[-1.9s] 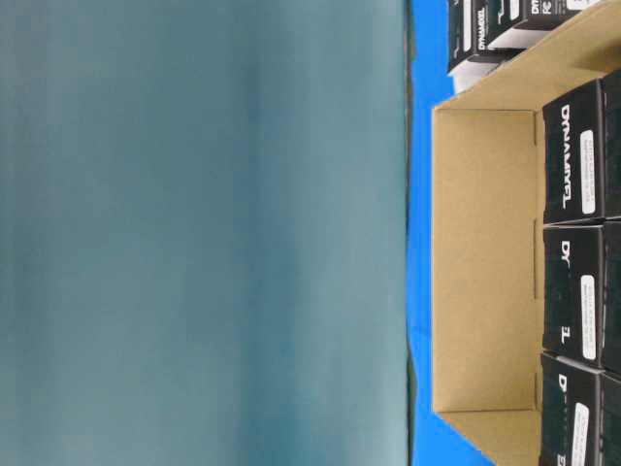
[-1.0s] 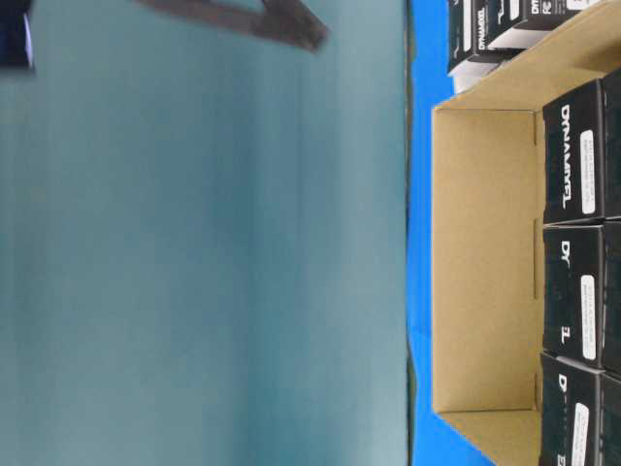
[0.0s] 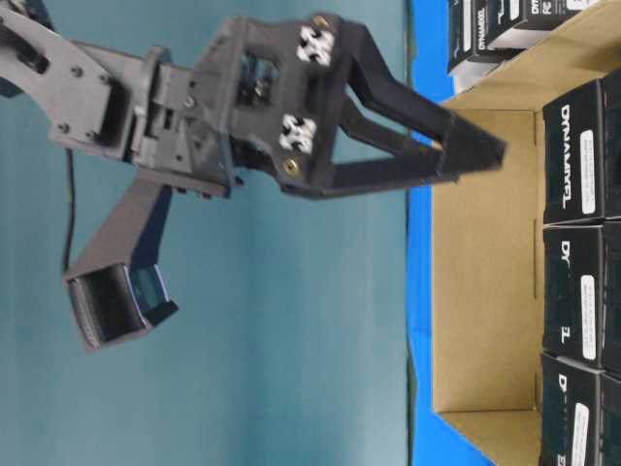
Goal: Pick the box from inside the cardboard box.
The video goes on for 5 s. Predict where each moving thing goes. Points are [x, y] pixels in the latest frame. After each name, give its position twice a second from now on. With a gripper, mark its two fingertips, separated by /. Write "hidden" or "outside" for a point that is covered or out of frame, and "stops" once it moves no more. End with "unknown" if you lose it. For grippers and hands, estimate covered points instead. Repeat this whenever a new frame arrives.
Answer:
small black Dynamixel box: [584, 153] [585, 153] [580, 156] [563, 168] [562, 169] [562, 169] [560, 168] [433, 139] [315, 94] hidden hidden
black robot gripper: [504, 153]/[493, 157] [554, 151]/[543, 155] [581, 153]/[569, 158] [552, 170]/[541, 173] [546, 175]/[535, 178] [594, 155]/[550, 170] [618, 161]/[570, 176] [473, 129]/[439, 148] [338, 81]/[317, 104] outside outside

